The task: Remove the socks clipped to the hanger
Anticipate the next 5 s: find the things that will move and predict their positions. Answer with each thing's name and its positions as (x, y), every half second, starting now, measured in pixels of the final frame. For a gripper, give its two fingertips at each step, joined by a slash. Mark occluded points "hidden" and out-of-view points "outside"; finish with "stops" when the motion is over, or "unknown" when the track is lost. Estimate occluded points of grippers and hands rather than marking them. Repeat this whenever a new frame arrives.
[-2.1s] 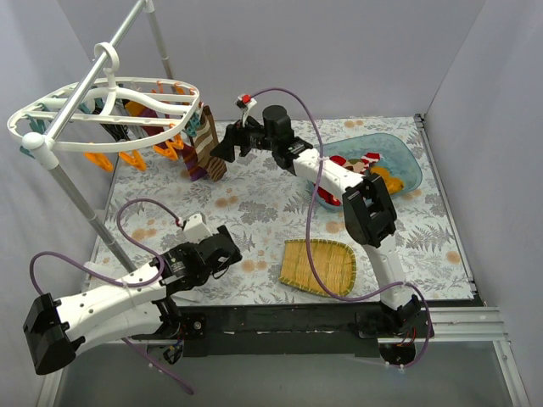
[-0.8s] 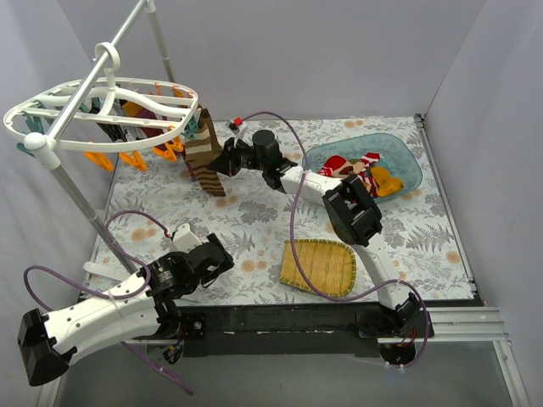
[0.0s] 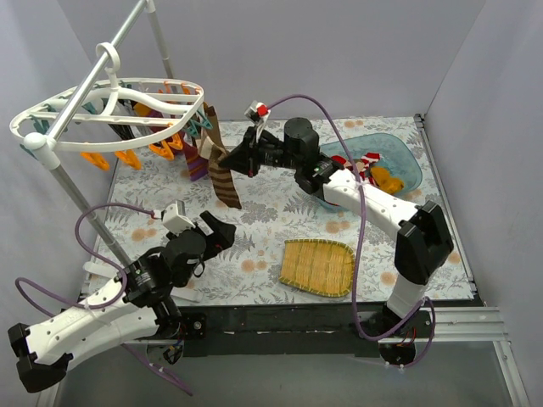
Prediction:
brown and cream striped sock: (219, 167) (216, 169) (207, 173) (201, 179) (198, 180) (201, 185) (204, 195) stops
plain tan sock: (212, 139) (211, 141) (214, 147) (212, 148) (212, 148) (212, 148) (213, 155) stops
robot's left gripper: (210, 237)/(233, 226) (207, 224)/(230, 217) (208, 223)/(234, 218) (205, 218)/(232, 212) (208, 216)/(223, 211) (222, 219)/(224, 219) (227, 229)/(229, 229) (229, 231)/(231, 230) stops
robot's right gripper: (219, 162)/(219, 162) (220, 188)/(220, 188) (206, 193)/(206, 193) (197, 200)/(197, 200) (192, 200)/(192, 200) (197, 205)/(208, 194) (220, 145)/(227, 134) (204, 130)/(209, 122) (200, 125)/(203, 118) (195, 122)/(197, 115) (193, 123)/(194, 118)

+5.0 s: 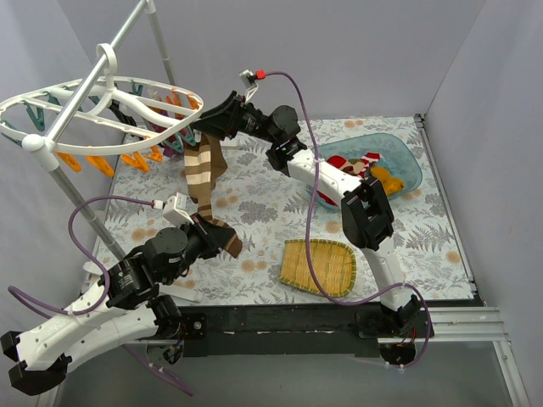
brown and cream striped sock: (204, 194) (223, 245) (221, 230) (236, 237) (274, 217) (319, 193) (365, 169) (367, 174) (358, 181) stops
plain tan sock: (214, 156) (212, 159) (214, 152) (211, 142) (210, 139) (210, 139) (210, 140) (210, 142) stops
robot's left gripper: (232, 230)/(233, 229) (232, 230)/(234, 230) (232, 230)/(234, 230) (241, 226)/(243, 226) (283, 203)/(285, 203) (339, 169)/(341, 169) (380, 151)/(382, 152) (366, 182)/(372, 184) (363, 170)/(378, 175) (356, 167)/(372, 173) (339, 179)/(354, 184)
robot's right gripper: (193, 123)/(194, 118) (194, 121)/(194, 121) (198, 137)/(202, 131) (235, 157)/(245, 148) (318, 176)/(339, 174) (383, 176)/(405, 181) (399, 184)/(422, 190) (401, 187)/(424, 192) (394, 187)/(417, 191) (380, 182)/(404, 186) (350, 176)/(377, 179)

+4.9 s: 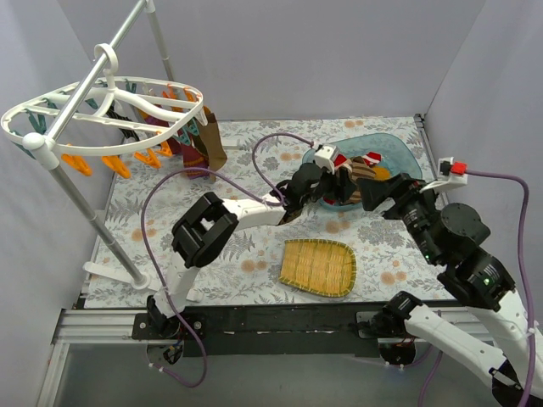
plain tan sock: (210, 145) (210, 144) (210, 144) (210, 144) (210, 144) (216, 148) (224, 154) (220, 162) (216, 168) (216, 173) (213, 178)
olive green and orange sock: (200, 138) (200, 138) (200, 138) (200, 138) (200, 138) (204, 139) (208, 139) (210, 141) stops
robot's left gripper: (341, 181)/(356, 186) (285, 208)/(302, 208) (237, 240)/(253, 234) (220, 247)/(237, 240) (215, 242)/(232, 235) (213, 239)/(230, 232) (213, 231)/(229, 226) (207, 220)/(226, 215) (212, 205)/(234, 200) (220, 199)/(222, 199) (216, 204)/(217, 203)
robot's right gripper: (358, 178)/(384, 181) (298, 154)/(324, 149) (239, 150)/(254, 139) (218, 146)/(231, 134) (208, 155)/(216, 147) (222, 156)/(222, 156) (221, 158)/(221, 158) (217, 184)/(217, 184) (210, 188)/(210, 188) (208, 190)/(208, 190) (212, 193)/(221, 179)

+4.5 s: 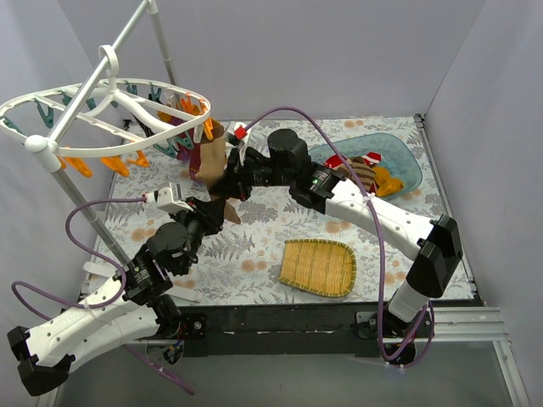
plain tan sock: (216, 173) (213, 178) (210, 181) (212, 181) (213, 181) (213, 181) (214, 181) (215, 185) (219, 196) (226, 207) (245, 206)
robot's right gripper: (208, 190)/(208, 190) (208, 195)/(216, 181) (232, 141)/(241, 131) (213, 133)/(218, 123) (207, 122)/(210, 112) (206, 121)/(208, 113) (201, 121)/(203, 113) (197, 125)/(198, 117) (198, 119)/(198, 119) (202, 137)/(206, 127) (229, 153)/(240, 142)

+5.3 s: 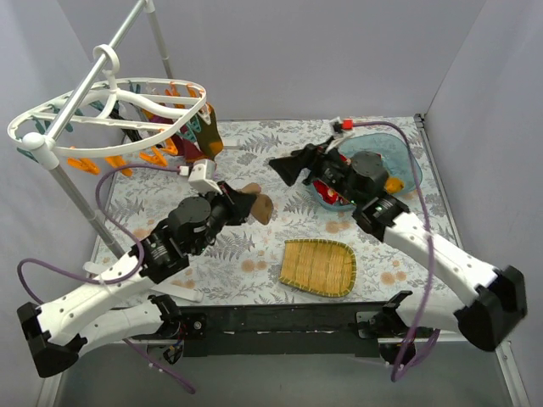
plain tan sock: (257, 203) (338, 192) (363, 177) (368, 169) stops
olive green and orange sock: (208, 135) (206, 134) (206, 134) (206, 134) (207, 134) (207, 135) (207, 136) (207, 136) (206, 136) (211, 139) (218, 144)
robot's left gripper: (253, 195)/(254, 195) (332, 184)/(334, 185) (395, 155)/(397, 156) (363, 172)/(378, 176) (353, 171)/(370, 179) (289, 234)/(306, 240) (245, 239)/(265, 236) (204, 245)/(225, 234) (193, 250)/(213, 237) (195, 245)/(213, 233) (196, 236)/(213, 224)
robot's right gripper: (270, 160)/(290, 152) (368, 166)/(392, 167) (398, 167)/(424, 170) (393, 164)/(421, 167) (369, 168)/(399, 171) (295, 149)/(317, 143) (244, 129)/(256, 122) (217, 143)/(228, 137) (205, 142)/(213, 139) (216, 141)/(216, 141) (221, 148)/(221, 148)

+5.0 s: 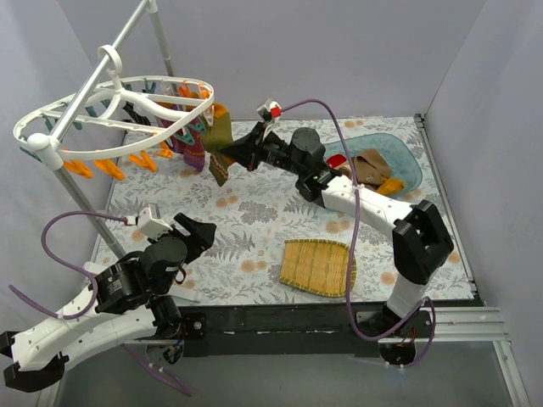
olive green and orange sock: (218, 144) (212, 165) (205, 186) (206, 186) (206, 186) (205, 187) (204, 187) (201, 186) (202, 188) (204, 192) (204, 194)
white round clip hanger: (114, 117) (107, 117) (101, 117) (100, 116) stops
robot's left gripper: (196, 236)/(213, 224) (197, 223)/(216, 212) (203, 214)/(224, 206) (212, 209)/(214, 208) (210, 212)/(212, 211) (209, 214)/(210, 213) (204, 218)/(215, 214) (209, 214)/(211, 213) (209, 219)/(211, 219) (215, 227)/(217, 227) (215, 229)/(216, 228)
robot's right gripper: (221, 148)/(221, 148) (213, 180)/(213, 180) (204, 199)/(204, 199) (201, 203)/(201, 203) (200, 205)/(200, 205) (200, 204)/(200, 204) (198, 206)/(198, 206) (194, 209)/(194, 209) (205, 201)/(215, 186) (212, 152)/(222, 139) (201, 146)/(210, 136)

